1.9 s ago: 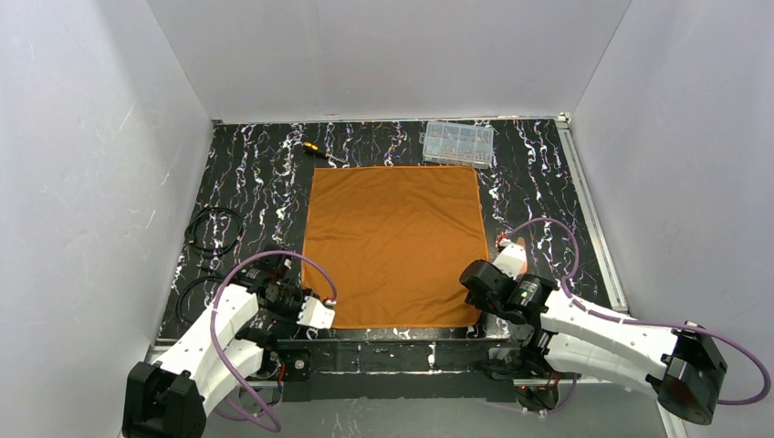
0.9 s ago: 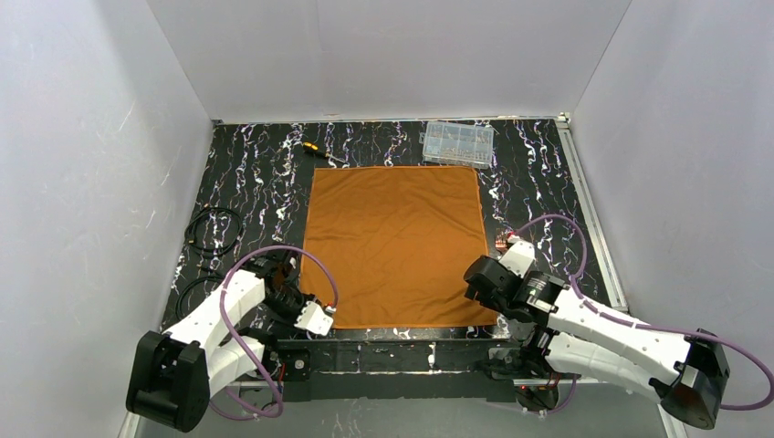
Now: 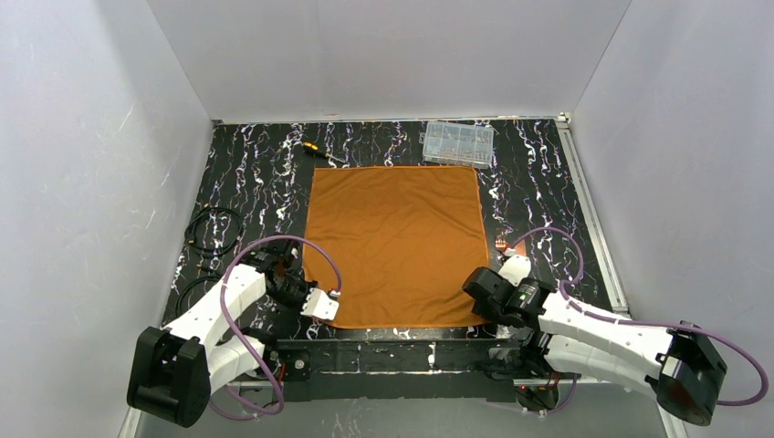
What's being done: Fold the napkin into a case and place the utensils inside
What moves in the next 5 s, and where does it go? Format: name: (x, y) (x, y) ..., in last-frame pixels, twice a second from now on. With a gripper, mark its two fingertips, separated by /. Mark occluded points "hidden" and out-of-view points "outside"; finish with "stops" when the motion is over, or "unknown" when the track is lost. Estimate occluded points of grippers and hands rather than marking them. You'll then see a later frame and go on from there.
orange cloth napkin: (395, 248) (394, 247) (394, 246) (393, 244) (393, 244) (394, 244) (395, 244) (395, 244) (394, 250) (391, 238) (392, 227)
left gripper: (302, 322)/(306, 317) (299, 309)/(306, 301) (294, 330)/(302, 319) (295, 331)/(304, 322) (297, 332)/(304, 323) (300, 326)/(306, 319) (304, 316)/(309, 311) (305, 311)/(310, 306) (300, 320)/(305, 315) (303, 282)/(307, 277) (304, 251)/(307, 246)
right gripper: (473, 312)/(481, 319) (475, 304)/(481, 309) (473, 292)/(479, 297) (475, 277)/(481, 281) (473, 276)/(479, 279) (472, 274)/(478, 278) (475, 273)/(481, 277) (479, 273)/(485, 277) (483, 280)/(490, 284) (474, 251)/(480, 254) (470, 222)/(476, 225)

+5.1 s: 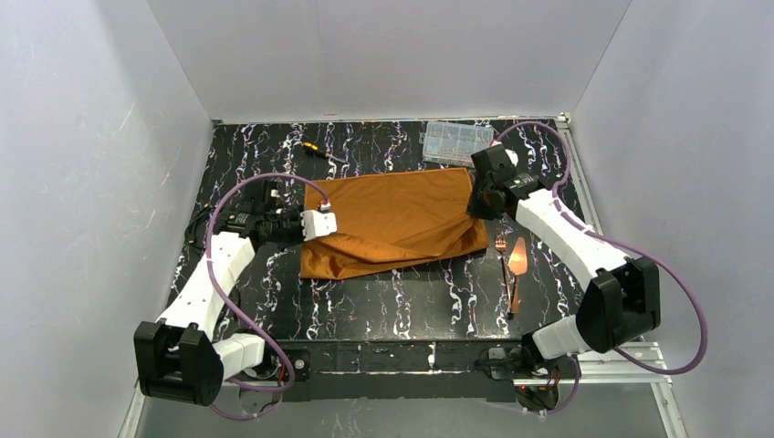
left gripper: (305, 242)/(307, 237) (304, 224)/(306, 219) (305, 212)/(307, 207) (304, 206)/(308, 200) (303, 214)/(317, 206) (302, 223)/(325, 213) (304, 229)/(330, 220) (308, 222)/(325, 218) (309, 208)/(320, 204) (307, 198)/(316, 191) (307, 201)/(316, 194)
right gripper: (469, 214)/(475, 217) (463, 196)/(469, 199) (462, 190)/(469, 192) (454, 177)/(475, 186) (453, 187)/(475, 196) (453, 197)/(474, 206) (452, 199)/(472, 206) (453, 192)/(470, 198) (456, 187)/(474, 195) (458, 191)/(478, 199) (456, 195)/(475, 204)

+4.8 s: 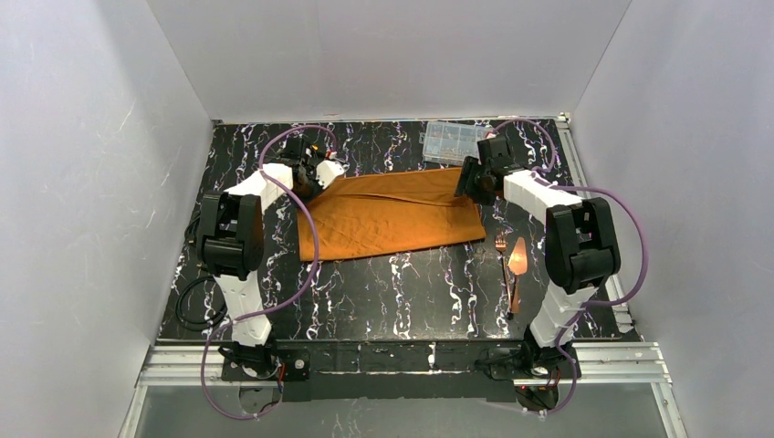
right gripper: (456, 195)/(476, 203) (456, 197)/(473, 204) (456, 198)/(468, 203) (461, 189)/(471, 195) (460, 197)/(473, 202) (459, 193)/(468, 198) (462, 184)/(469, 188) (463, 167)/(477, 173) (457, 174)/(473, 180) stops

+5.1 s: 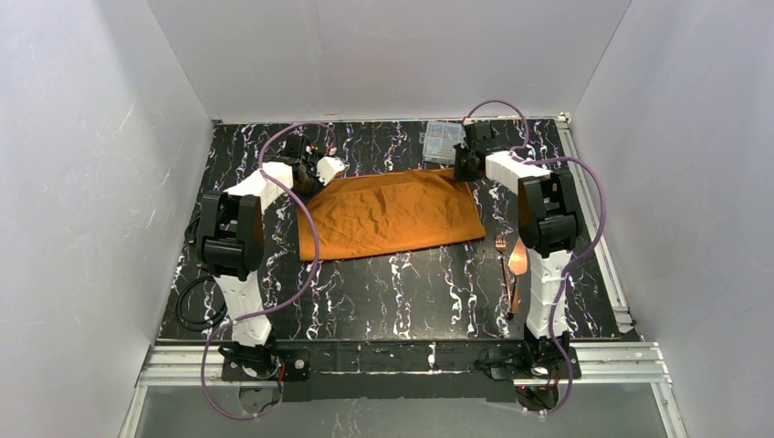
left gripper: (307, 200)/(316, 192) (307, 200)/(316, 192) (305, 199)/(314, 192) (304, 194)/(314, 188) (303, 191)/(314, 185) (303, 191)/(314, 184) (303, 192)/(315, 183) (305, 195)/(317, 185) (307, 197)/(319, 186) (312, 213)/(334, 198) (313, 234)/(342, 217)
right gripper: (456, 178)/(466, 180) (457, 173)/(468, 175) (442, 177)/(458, 179) (432, 183)/(449, 183) (434, 182)/(449, 183) (443, 177)/(456, 179) (450, 175)/(461, 177) (452, 176)/(464, 179) (455, 178)/(466, 180) (455, 177)/(467, 180) (456, 180)/(471, 185)

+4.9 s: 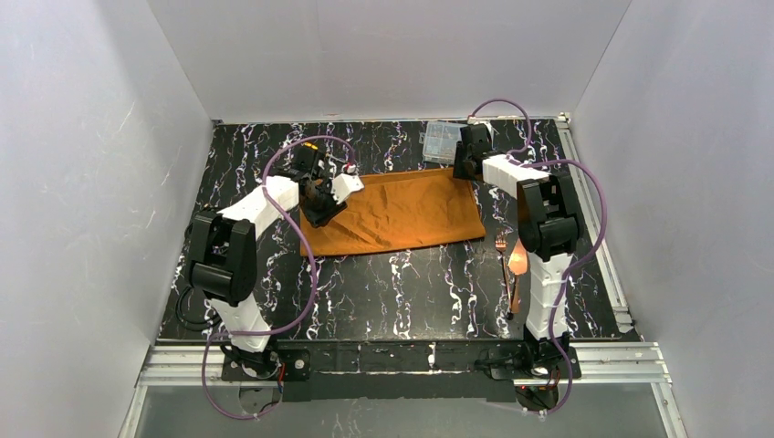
orange cloth napkin: (392, 212) (392, 212) (392, 212) (392, 212) (392, 212) (392, 212) (392, 212) (397, 217) (401, 220) stops
left gripper: (317, 226)/(345, 207) (303, 257)/(334, 245) (305, 261)/(327, 253) (308, 257)/(325, 252) (305, 259)/(319, 254) (304, 260)/(319, 254) (307, 259)/(319, 253) (304, 258)/(313, 253) (306, 256)/(315, 251) stops
right gripper: (455, 177)/(468, 180) (460, 190)/(481, 197) (461, 211)/(482, 218) (471, 231)/(484, 236) (476, 244)/(489, 249) (474, 237)/(488, 245) (478, 236)/(485, 241) (484, 247)/(491, 251) (485, 258)/(493, 262) stops

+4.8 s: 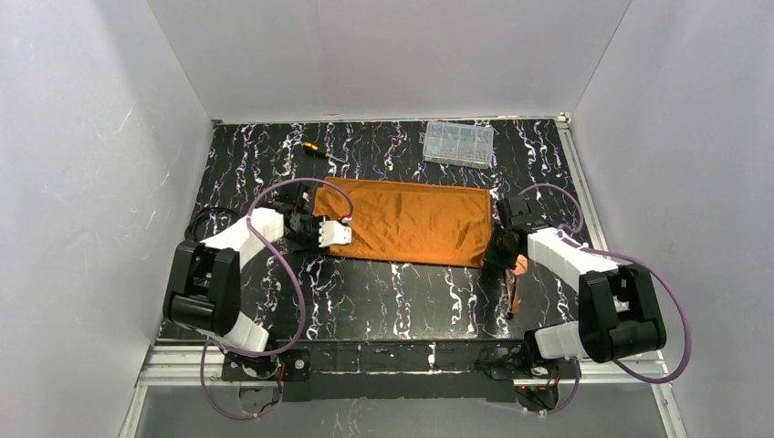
orange cloth napkin: (404, 223) (400, 225) (396, 228) (392, 232) stops
left gripper: (310, 253)/(321, 247) (307, 259)/(318, 254) (305, 265)/(315, 261) (298, 247)/(324, 232) (308, 228)/(332, 201) (319, 215)/(331, 189) (304, 201)/(319, 198) (333, 186)/(351, 186) (315, 188)/(332, 187) (305, 198)/(321, 196) (303, 210)/(316, 210)
right gripper: (485, 263)/(493, 267) (484, 262)/(493, 267) (483, 261)/(493, 267) (474, 246)/(494, 253) (463, 221)/(487, 226) (457, 199)/(478, 204) (455, 195)/(477, 200) (455, 201)/(476, 204) (455, 200)/(476, 205) (459, 195)/(479, 199) (463, 196)/(479, 199)

